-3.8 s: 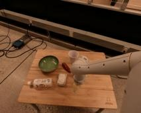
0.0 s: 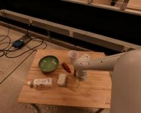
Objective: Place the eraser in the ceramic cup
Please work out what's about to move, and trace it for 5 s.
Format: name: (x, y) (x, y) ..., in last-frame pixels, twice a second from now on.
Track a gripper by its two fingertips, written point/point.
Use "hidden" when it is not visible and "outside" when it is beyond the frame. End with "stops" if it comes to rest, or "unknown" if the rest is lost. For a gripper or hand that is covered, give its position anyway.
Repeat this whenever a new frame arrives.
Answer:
black rectangular eraser: (77, 72) (77, 72) (77, 72) (77, 72) (77, 72) (77, 72) (77, 72) (77, 72) (79, 71) (81, 69) (85, 67)
robot's right gripper: (77, 88)/(84, 77) (79, 86)/(87, 74) (80, 84)/(87, 70) (72, 81)/(79, 67) (70, 78)/(76, 64) (71, 74)/(77, 61) (72, 75)/(77, 64) (74, 76)/(77, 70) (77, 72)/(78, 71) (79, 70)/(79, 69) (83, 67)/(84, 66)

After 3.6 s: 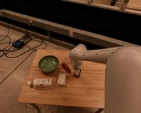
black rectangular eraser: (77, 72) (79, 70) (82, 69) (85, 66) (82, 63) (81, 60) (80, 56) (80, 51) (81, 47) (79, 45) (76, 47)
robot's right gripper: (75, 76)/(77, 70) (77, 72)/(78, 71) (80, 70)/(80, 69) (84, 67)/(84, 66) (81, 64)/(82, 63) (79, 61)/(80, 60) (79, 56)/(79, 55) (78, 52)/(79, 51) (79, 49)/(80, 49) (79, 45)/(79, 44) (76, 48)/(76, 47)

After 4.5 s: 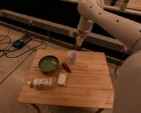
black rectangular eraser: (79, 45) (76, 47) (76, 47) (77, 46) (75, 46) (74, 49) (77, 49) (78, 49) (78, 51) (81, 64) (83, 72)
robot's right gripper: (79, 45)/(79, 44) (76, 48)/(76, 47) (75, 48)/(75, 47) (76, 47)/(76, 46) (74, 47)/(74, 46) (73, 49)/(74, 49) (75, 50)/(76, 49) (75, 53)/(80, 46) (74, 54)/(80, 45) (72, 54)/(78, 45) (71, 54)/(77, 45)

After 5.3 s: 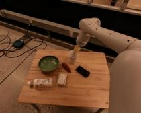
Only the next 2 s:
robot's right gripper: (72, 55)/(79, 46) (80, 59)/(86, 49) (80, 67)/(86, 57) (81, 73)/(87, 64) (80, 76)/(86, 66)

